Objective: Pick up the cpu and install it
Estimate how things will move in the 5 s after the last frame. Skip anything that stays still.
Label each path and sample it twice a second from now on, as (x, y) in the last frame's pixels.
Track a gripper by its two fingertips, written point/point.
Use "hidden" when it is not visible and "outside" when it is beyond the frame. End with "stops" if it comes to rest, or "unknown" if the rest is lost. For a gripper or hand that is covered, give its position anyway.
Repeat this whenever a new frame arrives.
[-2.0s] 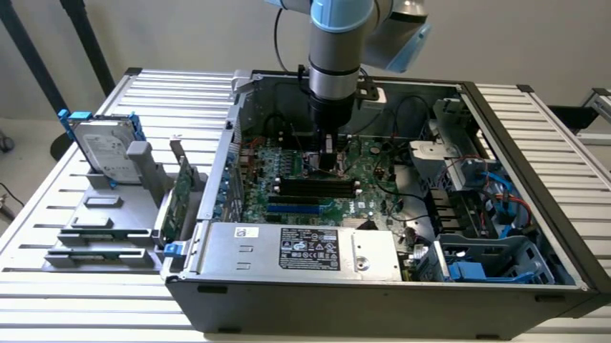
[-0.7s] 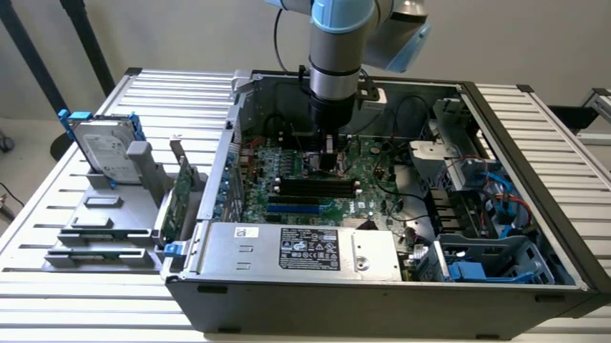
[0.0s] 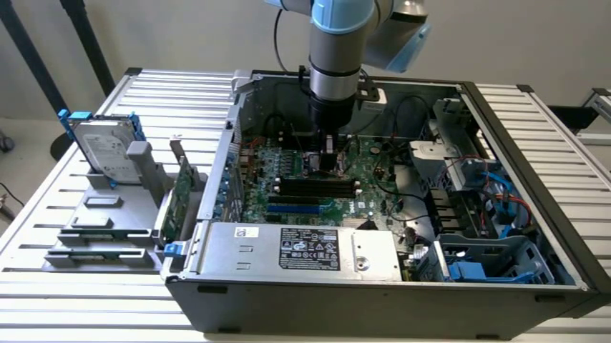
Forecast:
gripper: (325, 176)/(324, 160) (325, 177)/(324, 158) (325, 177)/(324, 158) (325, 176)/(324, 157) (325, 174)/(324, 156) (325, 173)/(324, 154) (325, 171)/(324, 152) (322, 170)/(321, 151) (316, 170)/(315, 151) (309, 168)/(309, 153) (306, 163)/(306, 156)

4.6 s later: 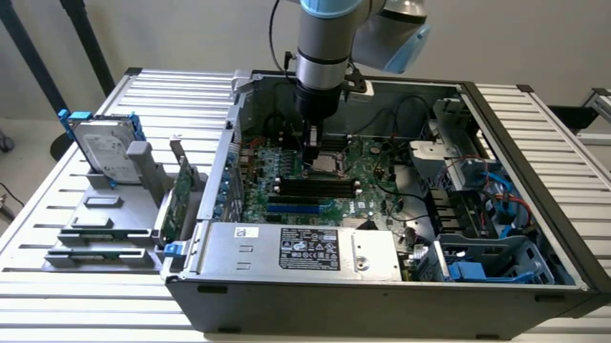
gripper: (308, 166)/(308, 154) (306, 162)/(306, 156) (303, 159)/(303, 159) (301, 159)/(301, 158) (301, 159)/(301, 158) (301, 159)/(301, 159) (305, 158)/(305, 158) (314, 155)/(314, 155) (325, 150)/(325, 150) (337, 144)/(337, 144) (350, 140)/(350, 140)

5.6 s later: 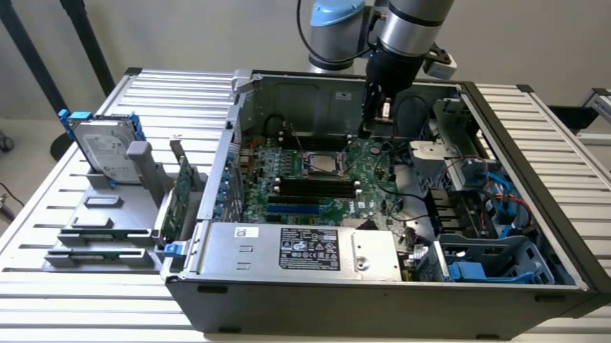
gripper: (364, 138)/(364, 138) (374, 138)/(374, 138) (375, 141)/(375, 141) (374, 145)/(374, 145) (373, 149)/(373, 148) (371, 151)/(371, 151) (364, 150)/(364, 150) (358, 149)/(358, 149) (352, 148)/(352, 148) (345, 148)/(345, 148) (338, 148)/(338, 148)

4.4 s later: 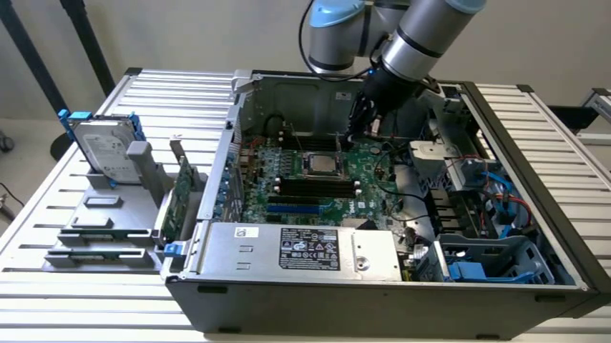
metal CPU socket cover: (339, 154) (335, 157) (332, 159) (328, 161) (324, 163) stops
gripper: (347, 148)/(347, 148) (340, 148)/(340, 148) (332, 148)/(332, 148) (325, 150)/(325, 150) (320, 153)/(320, 153) (311, 155)/(311, 155) (298, 155)/(298, 155) (288, 155)/(288, 155) stops

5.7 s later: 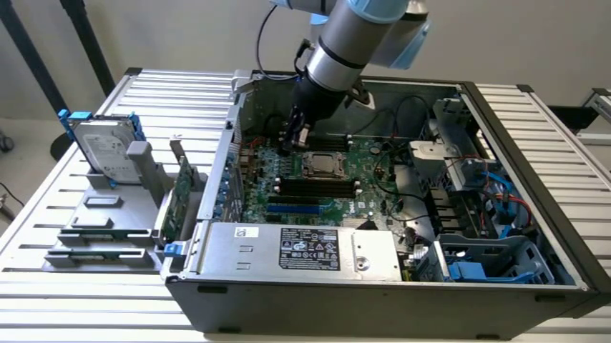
gripper: (283, 156)/(283, 156) (278, 155)/(278, 155) (277, 153)/(277, 153) (277, 151)/(277, 151) (278, 149)/(278, 149) (278, 146)/(278, 146) (278, 142)/(279, 142) (279, 138)/(279, 138) (280, 135)/(280, 135) stops

